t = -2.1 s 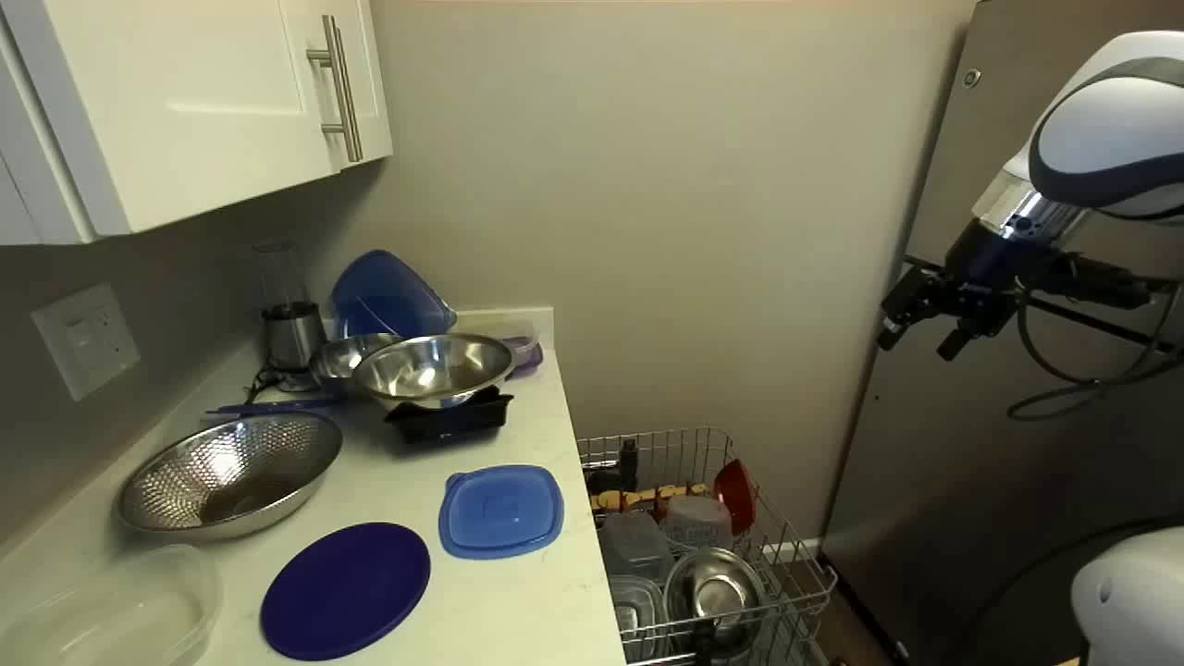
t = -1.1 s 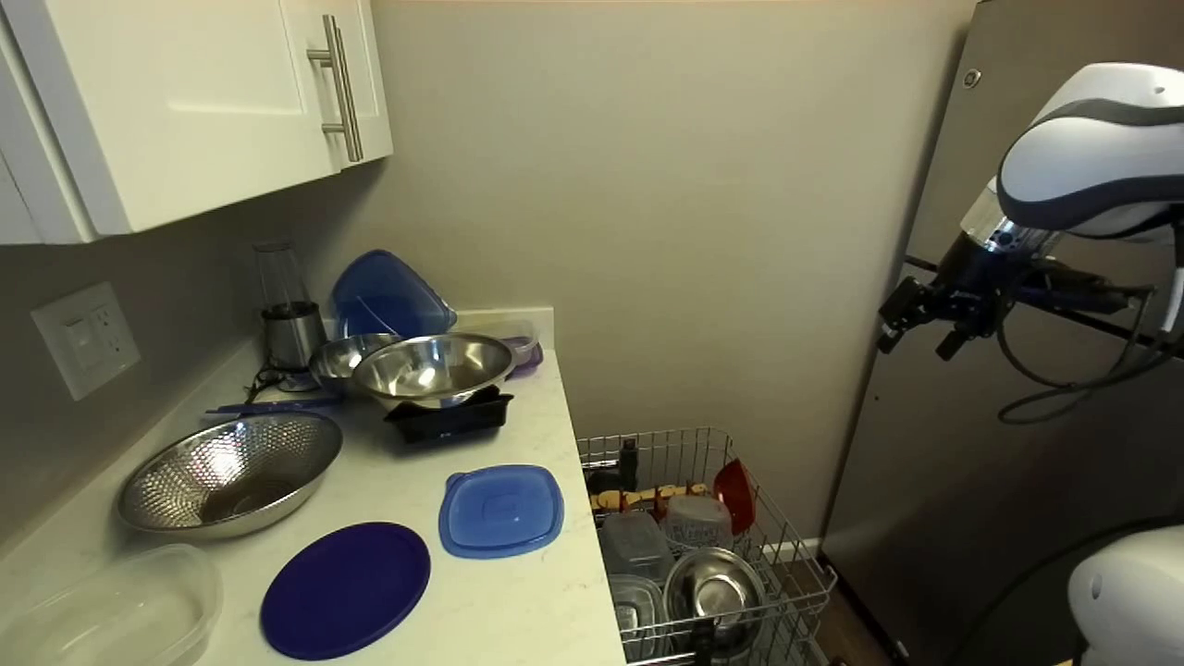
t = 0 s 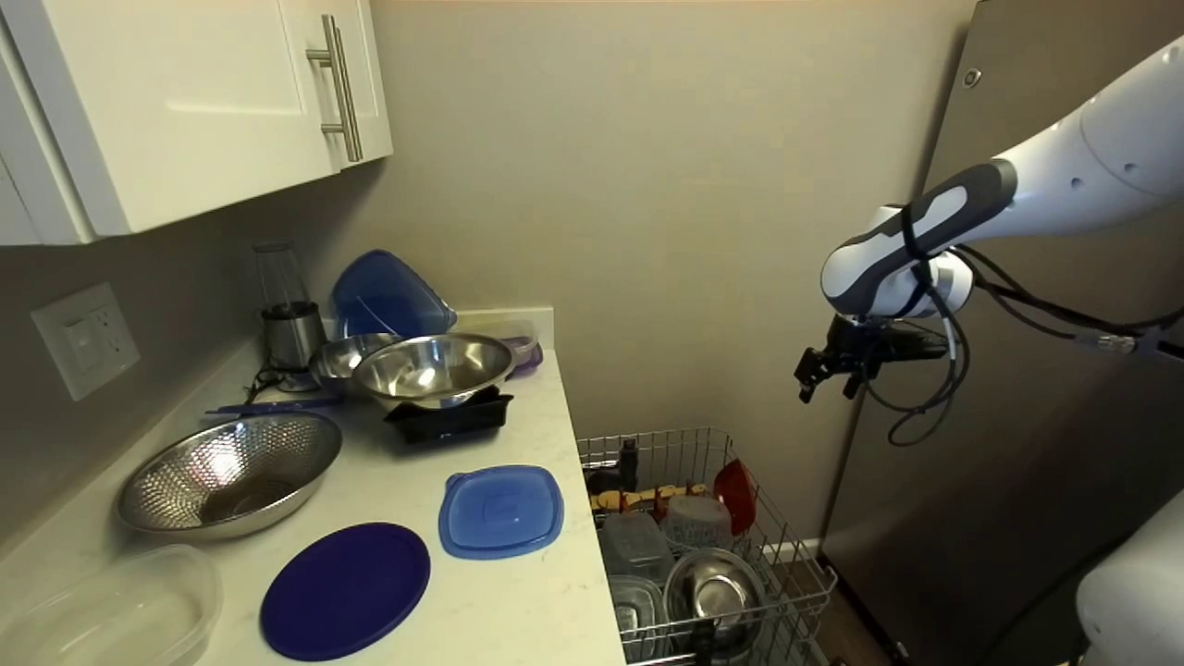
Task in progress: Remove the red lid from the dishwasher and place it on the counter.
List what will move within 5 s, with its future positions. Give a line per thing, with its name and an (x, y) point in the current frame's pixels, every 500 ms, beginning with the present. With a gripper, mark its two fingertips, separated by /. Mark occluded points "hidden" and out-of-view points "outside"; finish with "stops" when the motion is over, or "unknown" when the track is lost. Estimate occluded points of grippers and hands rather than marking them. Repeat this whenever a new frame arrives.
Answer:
gripper: (847, 396)/(806, 400) (814, 411)/(777, 417) (805, 415)/(769, 421) (805, 415)/(769, 421) (794, 416)/(760, 424) (770, 425)/(738, 432) (757, 435)/(727, 441) (757, 446)/(728, 454) (759, 457)/(730, 465) (754, 469)/(725, 478) (747, 466)/(718, 473)

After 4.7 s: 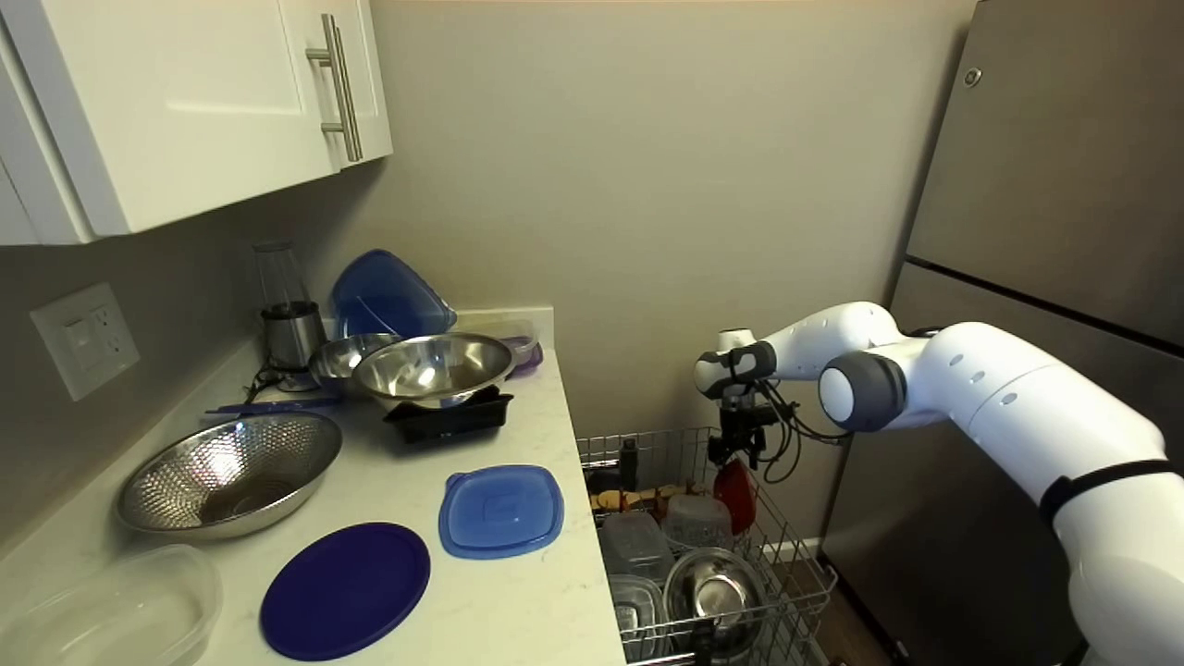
red lid: (733, 498) (733, 498) (733, 498) (733, 498) (733, 498) (731, 498) (728, 499) (726, 490) (724, 473) stops
gripper: (754, 469)/(725, 477) (742, 463)/(713, 470) (741, 461)/(711, 467) (742, 460)/(712, 466) (745, 467)/(715, 473) (742, 470)/(717, 476) (736, 472)/(725, 474) (740, 470)/(735, 471) (738, 450)/(733, 451) (735, 431)/(730, 432) (731, 409)/(726, 410)

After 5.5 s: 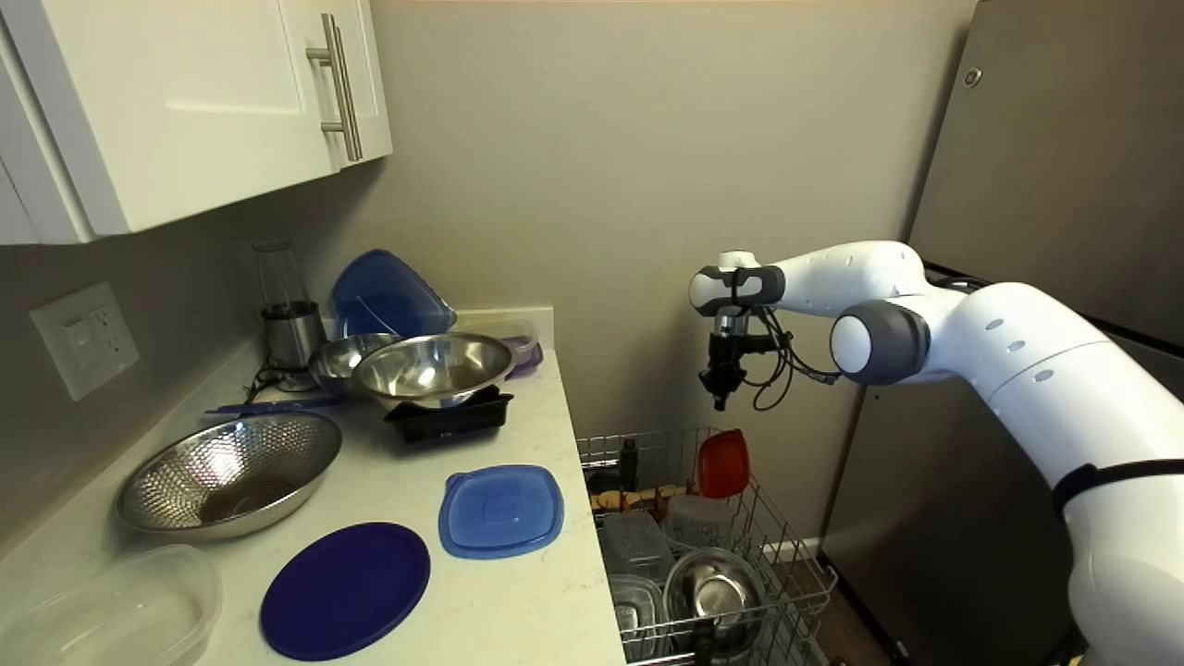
red lid: (723, 464) (723, 464) (723, 464) (723, 464) (723, 464) (723, 464) (723, 464) (722, 463) (719, 458) (711, 442) (703, 423)
gripper: (721, 410)/(720, 410) (726, 417)/(717, 418) (754, 417)/(731, 421) (779, 426)/(749, 432) (772, 435)/(742, 441) (768, 433)/(739, 441) (748, 433)/(720, 438) (737, 440)/(724, 442) (733, 441)/(730, 441) (721, 416)/(717, 416) (718, 401)/(715, 402)

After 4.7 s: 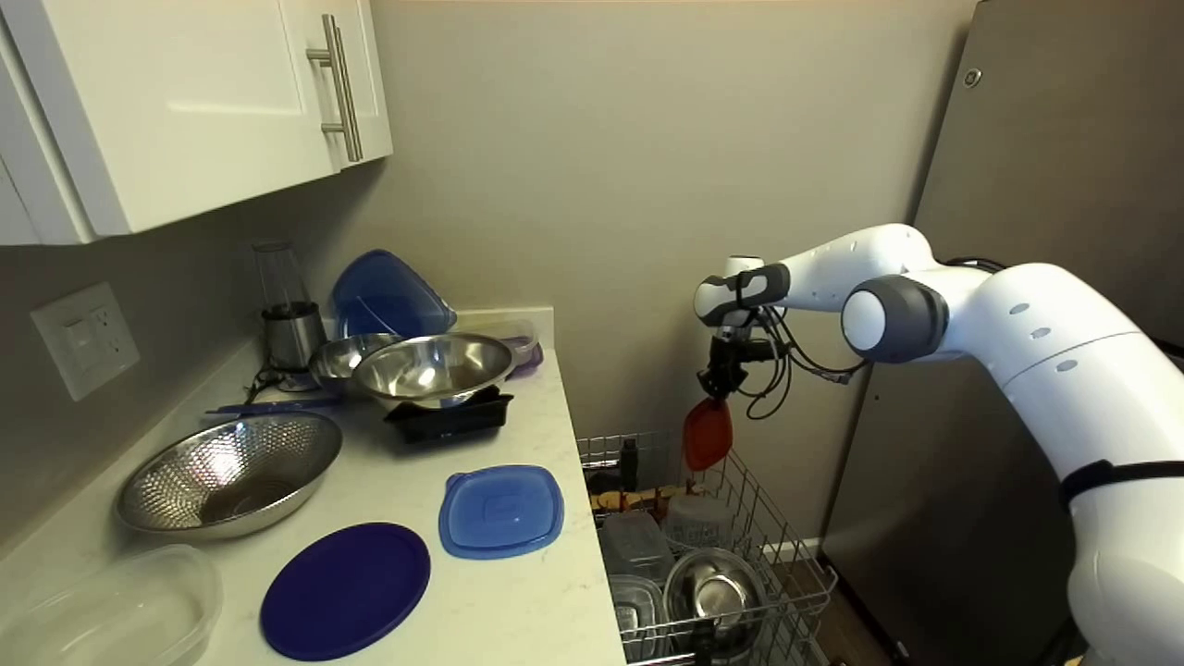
red lid: (707, 433) (701, 418) (695, 392) (709, 359) (746, 352) (717, 374) (672, 388) (650, 408) (628, 429) (613, 446) (592, 464)
gripper: (719, 408)/(715, 409) (715, 398)/(711, 398) (697, 362)/(694, 364) (705, 325)/(701, 328) (757, 320)/(753, 321) (725, 348)/(721, 348) (679, 363)/(676, 363) (646, 384)/(644, 383) (625, 408)/(625, 407) (609, 420)/(609, 418) (590, 439)/(590, 438)

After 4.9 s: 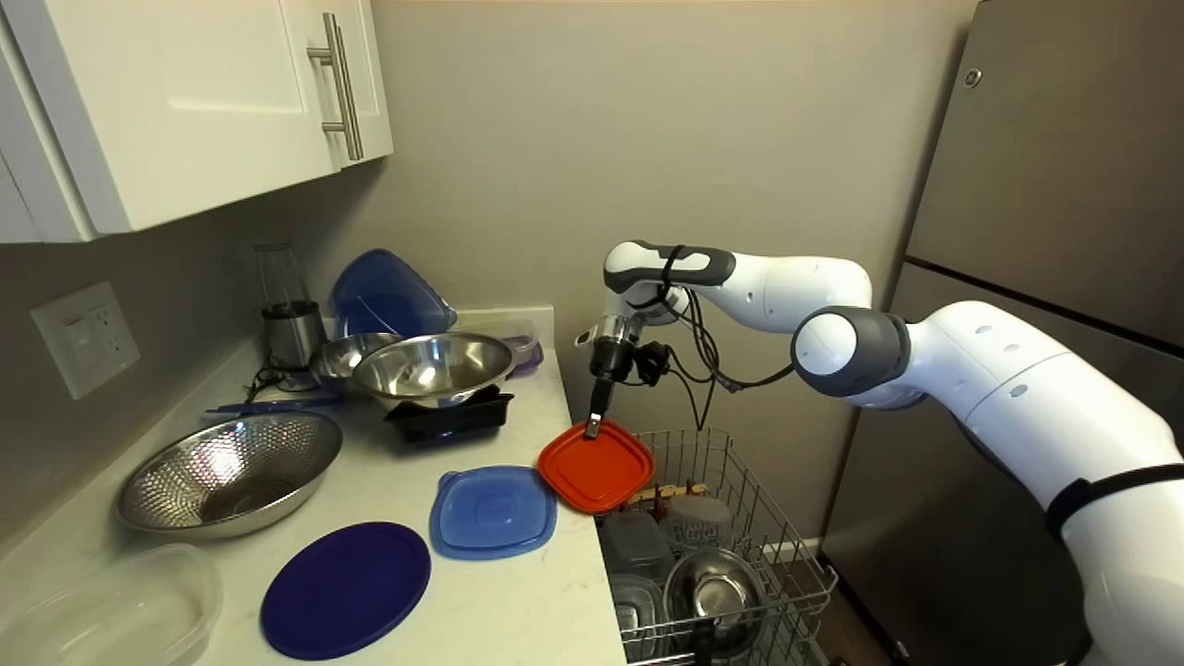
red lid: (594, 466) (582, 452) (560, 440) (538, 428) (534, 443) (531, 460) (532, 476) (535, 487) stops
light blue square lid: (494, 512) (491, 518) (489, 519) (487, 520) (494, 528) (501, 536) (508, 542) stops
gripper: (592, 440)/(592, 439) (583, 424)/(583, 423) (563, 405)/(562, 404) (550, 399)/(548, 397) (547, 410)/(543, 409) (545, 435)/(541, 433) (543, 445)/(539, 443) (555, 451)/(540, 441) (566, 444)/(540, 430) (574, 422)/(547, 415) (588, 400)/(560, 400)

